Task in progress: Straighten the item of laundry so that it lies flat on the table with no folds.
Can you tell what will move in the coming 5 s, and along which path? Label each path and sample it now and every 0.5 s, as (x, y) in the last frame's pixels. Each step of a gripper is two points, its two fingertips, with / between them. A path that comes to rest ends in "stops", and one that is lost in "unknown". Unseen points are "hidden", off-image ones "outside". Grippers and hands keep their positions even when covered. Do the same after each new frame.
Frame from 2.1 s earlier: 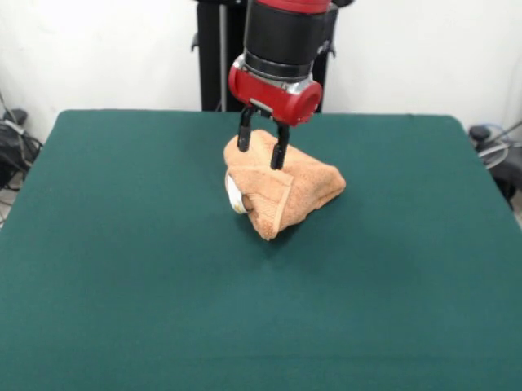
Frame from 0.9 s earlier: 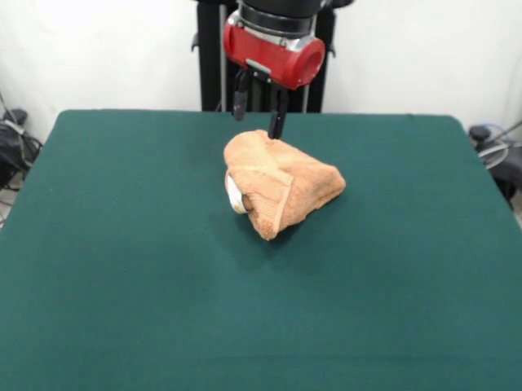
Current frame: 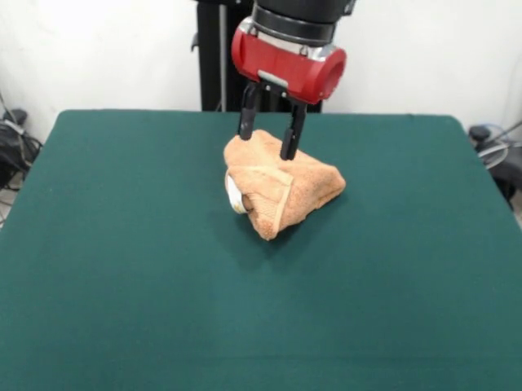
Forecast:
gripper: (282, 144)/(251, 131) (279, 169)/(247, 153) (278, 197)/(247, 181) (291, 214)/(262, 198) (291, 215)/(261, 199) (292, 196)/(262, 180) (283, 183)/(254, 167) (280, 185)/(253, 170) (273, 197)/(247, 181) (278, 206)/(251, 190) (289, 207)/(263, 192)

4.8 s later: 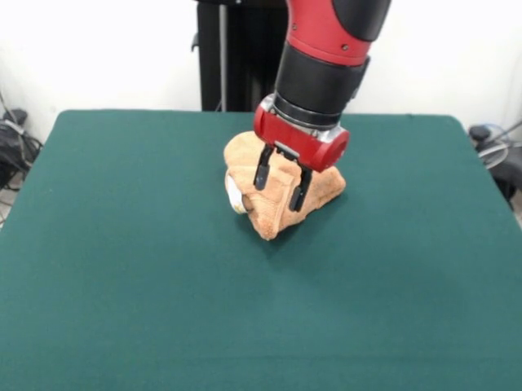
gripper: (290, 207)/(263, 192) (295, 202)/(269, 187) (286, 213)/(261, 199) (279, 218)/(255, 204) (290, 209)/(266, 196) (293, 200)/(270, 187) (290, 199)/(267, 186) (287, 206)/(264, 193) (283, 220)/(261, 206) (273, 216)/(273, 216) (273, 216)/(273, 216)

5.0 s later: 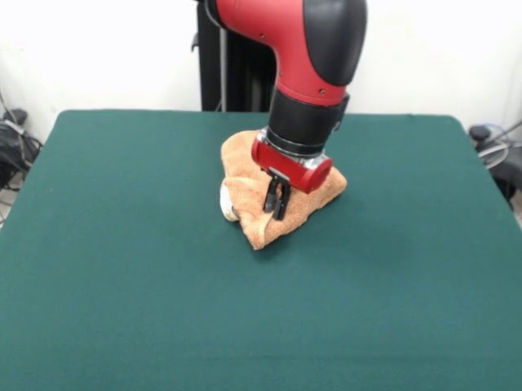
orange towel: (276, 187) (277, 187) (277, 187) (276, 188) (273, 190) (272, 193) (274, 195) (280, 197) (285, 195) (297, 193) (300, 186)
gripper: (273, 216)/(273, 216) (277, 215)/(277, 215) (281, 212)/(281, 212) (279, 211)/(279, 211) (264, 208)/(264, 208) (262, 203)/(262, 203) (263, 197)/(263, 197) (279, 188)/(279, 188) (284, 175)/(284, 175) (317, 167)/(317, 167) (334, 150)/(334, 150)

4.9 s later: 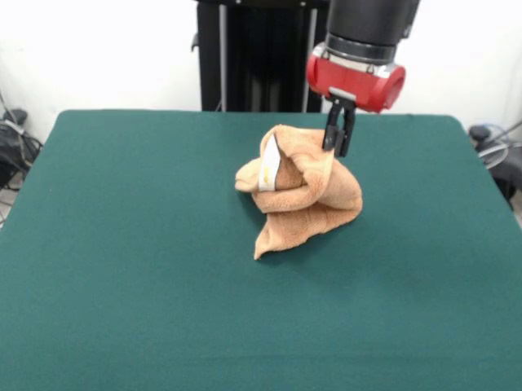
orange towel: (300, 187) (301, 183) (302, 178) (302, 172) (303, 166) (305, 162) (307, 159) (316, 158) (335, 154) (337, 147) (309, 222)
gripper: (334, 158)/(334, 158) (331, 135)/(331, 135) (325, 119)/(325, 119) (322, 103)/(322, 103) (323, 90)/(323, 90) (334, 77)/(334, 77) (338, 57)/(338, 57) (350, 39)/(350, 39) (373, 17)/(373, 17) (383, 2)/(383, 2) outside

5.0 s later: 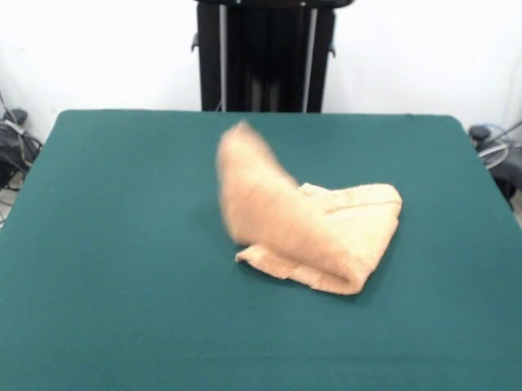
orange towel: (309, 222) (308, 234) stops
gripper: outside outside (353, 27)/(353, 27) (306, 115)/(306, 115) (319, 152)/(319, 152) (321, 172)/(321, 172) (311, 184)/(311, 184) (317, 191)/(310, 184) (322, 202)/(301, 183) (286, 230)/(266, 211) (264, 254)/(245, 235)

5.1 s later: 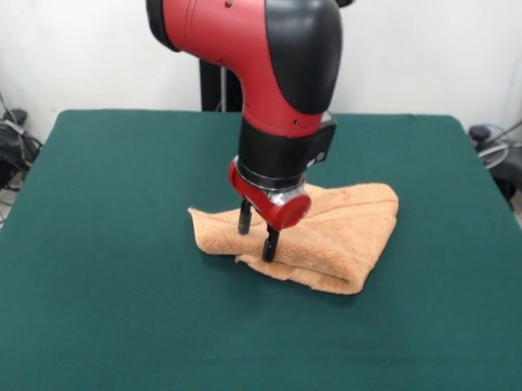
orange towel: (308, 235) (307, 237) (299, 241) (297, 242) (295, 244) (302, 245) (307, 242) (310, 238) (311, 233) (315, 229) (323, 222)
gripper: (264, 257)/(245, 238) (270, 273)/(250, 253) (261, 281)/(250, 270) (253, 276)/(252, 276) (252, 276)/(252, 275) (263, 272)/(262, 272) (273, 249)/(273, 249) (268, 231)/(267, 230) (263, 216)/(263, 216) (273, 203)/(273, 203) (295, 182)/(294, 181)

